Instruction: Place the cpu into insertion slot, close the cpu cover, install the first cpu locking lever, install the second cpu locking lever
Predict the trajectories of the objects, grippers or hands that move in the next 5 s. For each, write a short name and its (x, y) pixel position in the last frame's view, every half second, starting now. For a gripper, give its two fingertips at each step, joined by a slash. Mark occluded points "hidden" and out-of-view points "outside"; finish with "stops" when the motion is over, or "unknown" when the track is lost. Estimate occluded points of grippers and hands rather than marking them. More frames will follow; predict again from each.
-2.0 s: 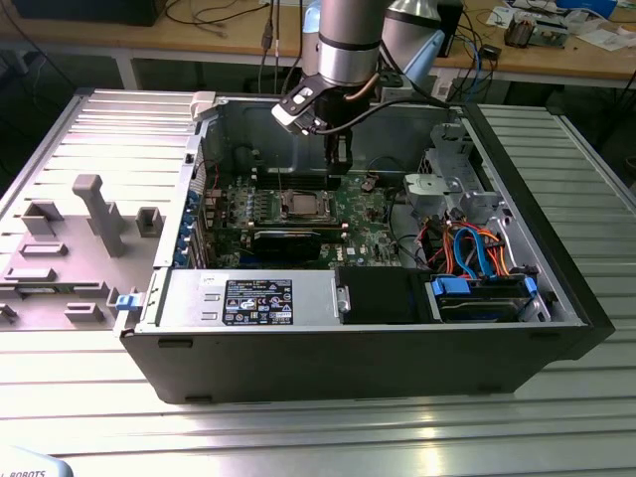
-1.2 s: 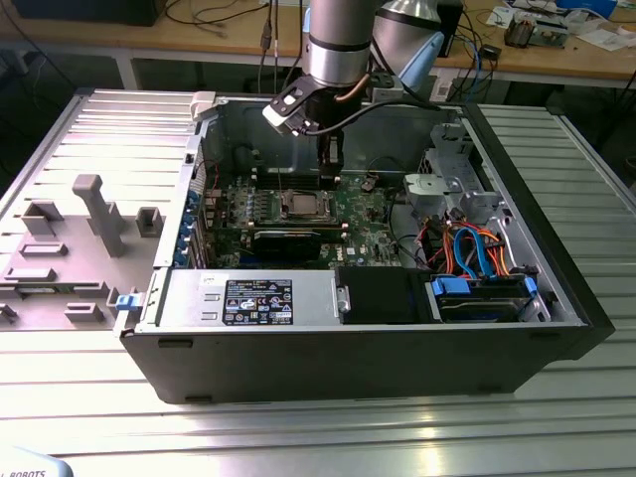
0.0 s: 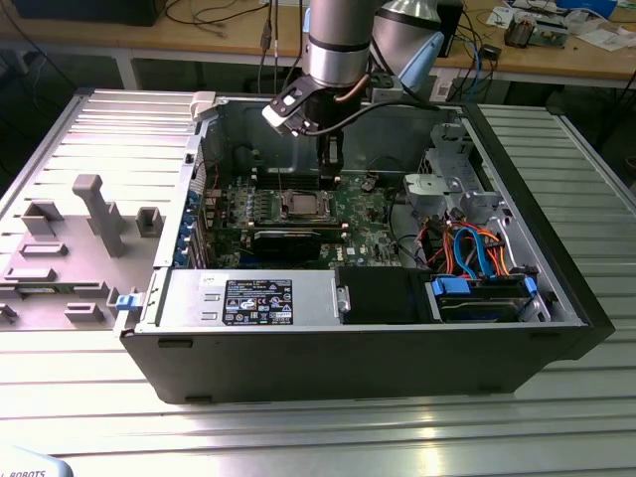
metal CPU socket cover: (327, 203) (327, 203) (325, 202) (325, 202) (325, 202) (324, 202) (323, 201) (317, 201) (310, 201) (307, 203) (305, 205)
gripper: (325, 187)/(325, 187) (323, 189)/(323, 188) (318, 189)/(318, 189) (318, 190)/(318, 189) (318, 190)/(318, 189) (317, 190)/(317, 190) (313, 192)/(313, 192) (305, 194)/(305, 194) (296, 197)/(296, 197) (291, 202)/(291, 202) (291, 205)/(291, 205)

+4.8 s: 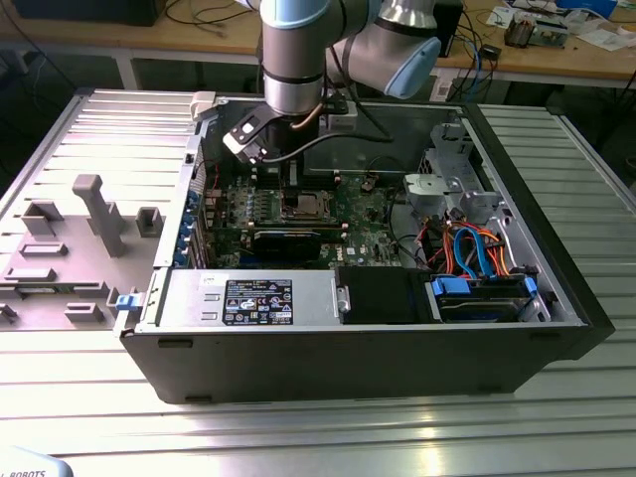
gripper: (291, 206)/(291, 205) (291, 202)/(291, 202) (295, 202)/(295, 202) (299, 202)/(299, 202) (299, 202)/(299, 202) stops

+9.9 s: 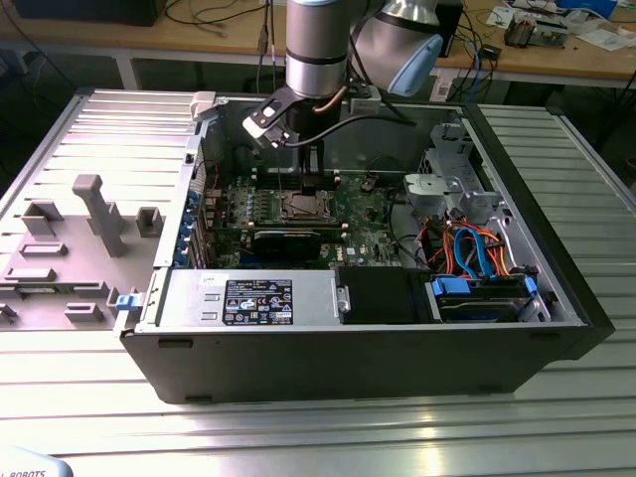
gripper: (308, 194)/(308, 194) (308, 193)/(308, 193) (309, 192)/(309, 191) (309, 190)/(309, 190) (309, 188)/(309, 188) (309, 186)/(309, 186) (309, 183)/(309, 183) (309, 180)/(309, 179) stops

